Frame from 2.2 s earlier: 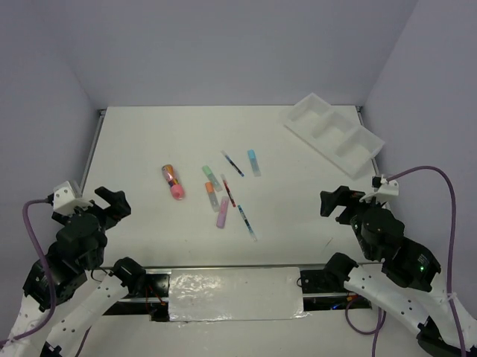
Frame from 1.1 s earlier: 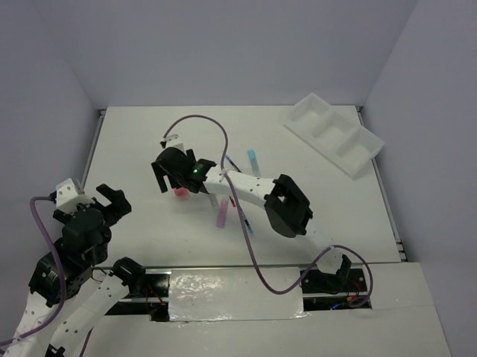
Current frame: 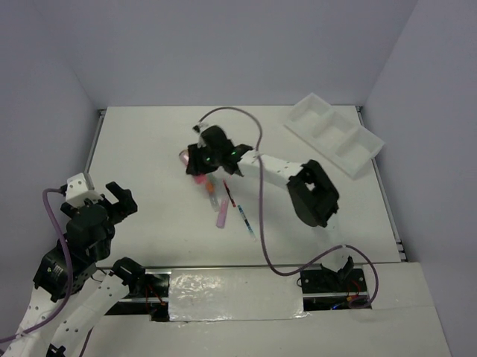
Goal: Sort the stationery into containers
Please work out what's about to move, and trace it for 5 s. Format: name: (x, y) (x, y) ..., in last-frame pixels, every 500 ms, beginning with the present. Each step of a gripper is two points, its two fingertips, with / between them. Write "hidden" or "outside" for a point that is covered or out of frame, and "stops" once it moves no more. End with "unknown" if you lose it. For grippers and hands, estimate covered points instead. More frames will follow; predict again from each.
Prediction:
pink-capped tube of markers: (192, 167) (330, 143) (355, 142) (355, 147) (356, 154) (356, 154) (356, 153) hidden hidden (356, 152) (356, 152)
blue highlighter: (254, 163) (254, 163) (254, 163) (254, 163) (254, 163) (254, 163) (254, 163) (268, 148) (295, 118) (305, 108) (309, 119)
robot's left gripper: (100, 201)/(128, 189) (106, 199)/(135, 189) (115, 195)/(143, 188) (119, 194)/(147, 189) (121, 194)/(150, 189) (119, 195)/(148, 189) (119, 195)/(148, 189) (120, 195)/(149, 189) (119, 194)/(148, 189) (120, 194)/(149, 189) (123, 194)/(152, 189)
robot's right gripper: (188, 170)/(198, 167) (334, 130)/(344, 134) (346, 143)/(356, 147) (350, 136)/(360, 140) (348, 133)/(366, 140) (251, 153)/(267, 151) (250, 163)/(262, 161) (251, 166)/(256, 165) (293, 118)/(298, 119) (303, 106)/(307, 108) (296, 106)/(316, 112)

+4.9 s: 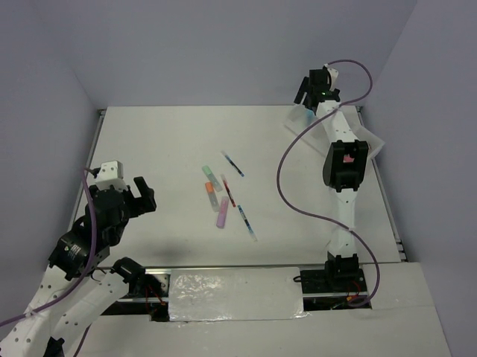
green highlighter: (212, 178) (212, 178) (212, 178) (210, 173) (199, 157) (289, 108) (304, 109) (303, 120) (303, 120) (303, 120) hidden
orange highlighter: (212, 196) (212, 196) (212, 196) (211, 197) (206, 200) (206, 201) (206, 201) (206, 201) (201, 199) (191, 196) (282, 100)
robot's left gripper: (123, 194)/(152, 189) (121, 194)/(149, 189) (119, 194)/(148, 188) (119, 194)/(148, 188) (120, 194)/(149, 188) (122, 194)/(151, 188) (123, 194)/(152, 188) (121, 194)/(150, 188) (119, 194)/(148, 188) (121, 194)/(149, 188) (134, 192)/(162, 188)
robot's right gripper: (301, 102)/(320, 110) (219, 138)/(234, 134) (207, 173)/(217, 168) (204, 180)/(212, 175) (189, 169)/(193, 167) (300, 97)/(304, 99) (302, 101)/(318, 109) (212, 154)/(230, 144) (199, 202)/(211, 189) (185, 210)/(188, 206) (302, 93)/(307, 95)

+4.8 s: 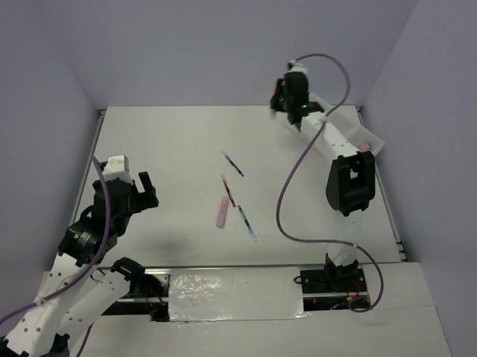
orange highlighter: (274, 100) (299, 99) (309, 113) hidden (309, 120) stops
purple highlighter: (222, 212) (222, 212) (222, 212) (225, 213) (215, 218) (221, 204) (231, 178) (288, 116) (305, 114) hidden (300, 114)
robot's left gripper: (125, 193)/(154, 188) (182, 187)/(207, 189) (207, 194)/(230, 198) (223, 211)/(229, 213) (215, 211)/(221, 212) (219, 197)/(224, 199) (205, 189)/(229, 195) (197, 194)/(222, 197) (194, 197)/(219, 201) (158, 187)/(188, 186) (137, 195)/(168, 195)
robot's right gripper: (271, 101)/(276, 102) (307, 97)/(311, 100) (305, 99)/(322, 107) (273, 95)/(295, 99) (253, 154)/(271, 158) (207, 188)/(219, 189) (224, 172)/(226, 173) (296, 93)/(299, 95) (306, 95)/(324, 105) (257, 146)/(275, 145) (233, 216)/(248, 210)

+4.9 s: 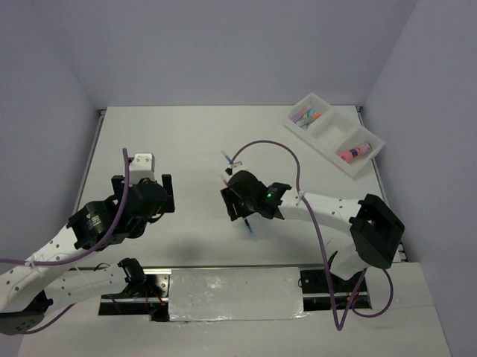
light blue pen: (247, 222) (252, 213) (270, 165) (320, 126) (330, 129) (328, 133) stops
red pen: (231, 190) (232, 188) (239, 181) (241, 179) (241, 179) (241, 179) (241, 179) (244, 178) (280, 165) (312, 142) (327, 123)
robot's left gripper: (138, 193)/(169, 193) (144, 199)/(173, 201) (145, 197)/(175, 199) (149, 196)/(178, 199) stops
robot's right gripper: (230, 212)/(245, 206) (248, 224)/(248, 224) (247, 188)/(247, 188) (332, 127)/(333, 128) (328, 117)/(343, 126) (256, 141)/(278, 146) (234, 176)/(249, 180) (241, 178)/(249, 180) (276, 187)/(276, 187) (326, 134)/(326, 134) (327, 122)/(349, 126)

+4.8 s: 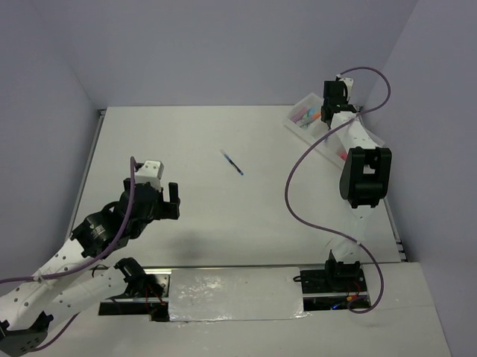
dark blue pen: (232, 163) (232, 163) (232, 163) (228, 166) (224, 169) (224, 169) (221, 170) (221, 170) (221, 170) (218, 176) (242, 161)
robot's right gripper: (331, 118)/(339, 120) (282, 123)/(304, 122) (226, 147)/(237, 141) (228, 162)/(238, 156) (218, 165)/(228, 158) (216, 170)/(223, 165) (236, 163)/(236, 163) (223, 154)/(233, 149) (218, 170)/(225, 165) (219, 175)/(221, 174) (212, 146)/(212, 146)

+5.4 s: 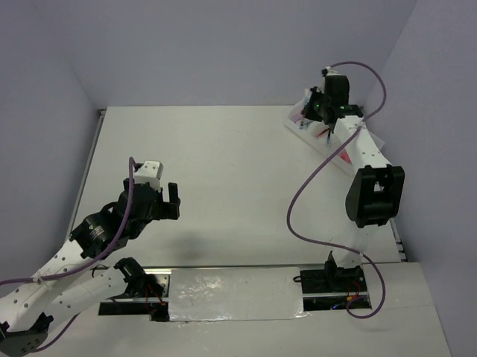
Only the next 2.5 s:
dark blue pen: (304, 109) (339, 122) (333, 138) stops
robot's left gripper: (151, 196)/(179, 200) (151, 196)/(179, 200) (151, 196)/(179, 199) (107, 194)/(136, 184) (102, 194)/(131, 183) (107, 193)/(135, 182)
robot's right gripper: (304, 113)/(304, 113) (339, 122)/(341, 123) (328, 118)/(349, 128) (312, 138)/(338, 141) (313, 181)/(339, 181) (311, 183)/(337, 184)

